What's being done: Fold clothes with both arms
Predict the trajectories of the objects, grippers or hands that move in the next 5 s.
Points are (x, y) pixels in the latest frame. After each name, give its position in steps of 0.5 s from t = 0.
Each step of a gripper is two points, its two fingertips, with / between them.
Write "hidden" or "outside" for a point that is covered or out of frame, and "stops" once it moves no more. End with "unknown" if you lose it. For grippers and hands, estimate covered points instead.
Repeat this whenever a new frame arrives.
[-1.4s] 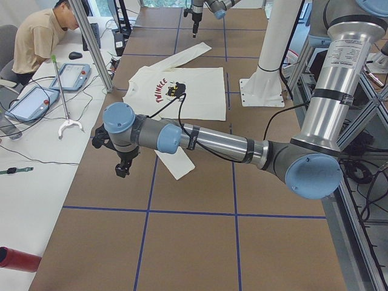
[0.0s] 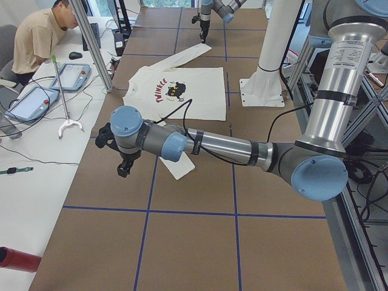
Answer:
robot's left gripper: (127, 172)/(138, 152) (127, 172)/(138, 152) (127, 172)/(139, 152) (130, 174)/(141, 154) (132, 172)/(144, 153) (138, 166)/(149, 149) (155, 164)/(160, 148) (171, 185)/(175, 169) (179, 186)/(182, 172) (180, 178)/(181, 173) (180, 146)/(180, 146)
robot's right gripper: (204, 44)/(204, 43) (200, 44)/(200, 44) (177, 50)/(177, 50) (155, 71)/(155, 71) (160, 95)/(160, 95) (167, 108)/(169, 106) (158, 97)/(164, 94) (146, 74)/(153, 72) (147, 68)/(154, 66) (149, 68)/(156, 65) (156, 59)/(161, 57)

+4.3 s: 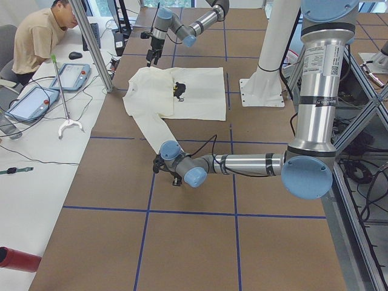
cream long-sleeve shirt: (172, 102) (172, 101) (172, 99) (172, 97) (174, 95) stops
robot's left gripper: (180, 184)/(182, 173) (181, 165)/(181, 165) (175, 121)/(175, 121) (177, 79)/(177, 79) (183, 58)/(183, 57) (187, 67)/(187, 61) (189, 80)/(188, 71) (190, 88)/(190, 79) (191, 89)/(191, 80) (191, 89)/(191, 80) (199, 98)/(197, 89)
robot's right gripper: (149, 68)/(155, 66) (151, 66)/(157, 64) (165, 47)/(168, 45) (180, 26)/(182, 24) (183, 23)/(185, 22) (185, 28)/(187, 26) (200, 52)/(202, 49) (216, 66)/(219, 62) (218, 69)/(221, 65) stops

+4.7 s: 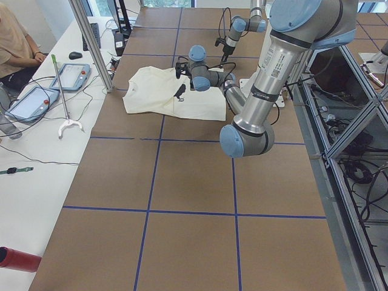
cream long-sleeve shirt: (175, 94) (175, 93) (175, 93) (175, 93) (179, 91) (187, 88) (183, 90) (176, 91) stops
robot's left gripper: (192, 90)/(192, 81) (205, 106)/(203, 97) (222, 119)/(219, 112) (224, 122)/(222, 116) (223, 116)/(223, 115) (235, 95)/(235, 94) (220, 84)/(220, 84) (175, 96)/(175, 96) (158, 110)/(158, 110) (151, 117)/(149, 110) (145, 116)/(144, 107)
robot's right gripper: (220, 69)/(220, 69) (220, 66)/(220, 66) (220, 65)/(220, 65) (220, 65)/(220, 65) (220, 65)/(221, 65) (228, 55)/(228, 55) (216, 48)/(216, 48) (180, 54)/(180, 54) (166, 60)/(167, 60) (160, 64)/(164, 62) (166, 60)/(173, 57)

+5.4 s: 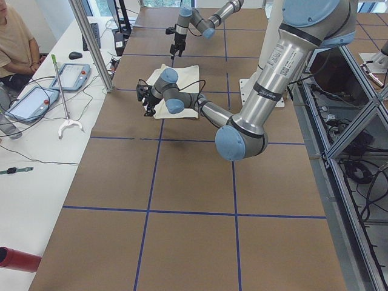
cream long-sleeve shirt: (174, 92) (174, 92) (174, 92) (179, 89) (190, 83) (200, 82) (208, 81) (208, 81) (208, 81) (208, 81) (199, 85)
robot's left gripper: (145, 115)/(144, 105) (145, 115)/(144, 105) (144, 115)/(143, 105) (144, 115)/(143, 105) (144, 113)/(143, 104) (153, 103)/(152, 92) (183, 98)/(179, 87) (202, 106)/(197, 96) (206, 109)/(201, 100) (203, 107)/(202, 105) (191, 107)/(191, 107)
robot's right gripper: (181, 63)/(188, 60) (190, 67)/(197, 65) (194, 68)/(199, 66) (197, 67)/(197, 67) (215, 58)/(216, 58) (243, 58)/(243, 57) (239, 60)/(242, 58) (219, 58)/(225, 56) (217, 59)/(223, 57) (216, 59)/(222, 57) (214, 59)/(220, 57)

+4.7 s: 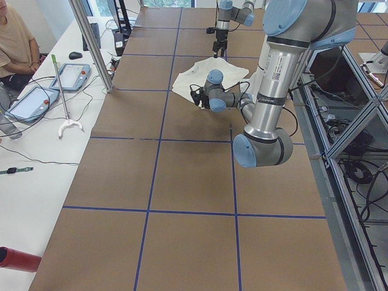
cream long-sleeve shirt: (208, 81) (194, 87) (184, 91) (180, 92) (179, 92) (179, 92) (179, 92) (180, 92) (181, 92) stops
robot's left gripper: (202, 106)/(202, 106) (176, 105)/(176, 105) (143, 98)/(143, 97) (146, 94)/(145, 88) (150, 95)/(149, 88) (150, 96)/(149, 90) (150, 97)/(149, 91) (150, 97)/(149, 91) (156, 95)/(155, 89) (187, 96)/(184, 90) (211, 109)/(207, 102)
robot's right gripper: (215, 59)/(221, 57) (213, 59)/(219, 57) (210, 59)/(217, 59) (208, 70)/(215, 68) (212, 82)/(220, 79) (212, 83)/(217, 81) (211, 83)/(216, 81) (213, 82)/(214, 82) (213, 79)/(213, 79) (217, 75)/(217, 75) (218, 75)/(218, 75)

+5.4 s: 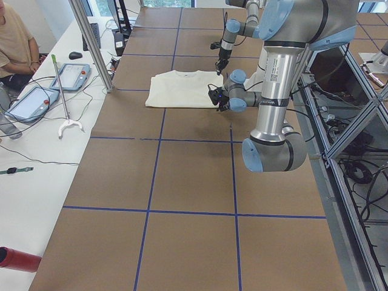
cream long-sleeve shirt: (184, 90) (185, 89) (186, 89) (187, 88) (188, 86) (182, 86) (178, 87) (176, 86) (173, 86) stops
robot's left gripper: (217, 110)/(213, 103) (220, 108)/(217, 103) (221, 105)/(220, 105) (225, 88)/(225, 88) (200, 81)/(199, 80) (172, 89)/(172, 88) (161, 95)/(160, 95) (156, 97)/(156, 94) (164, 101)/(164, 99) (174, 100)/(174, 100) (180, 98)/(180, 98)
robot's right gripper: (218, 75)/(218, 75) (218, 75)/(218, 75) (218, 75)/(218, 75) (224, 65)/(224, 65) (205, 58)/(206, 58) (181, 64)/(182, 64) (168, 70)/(168, 70) (164, 71)/(164, 71) stops

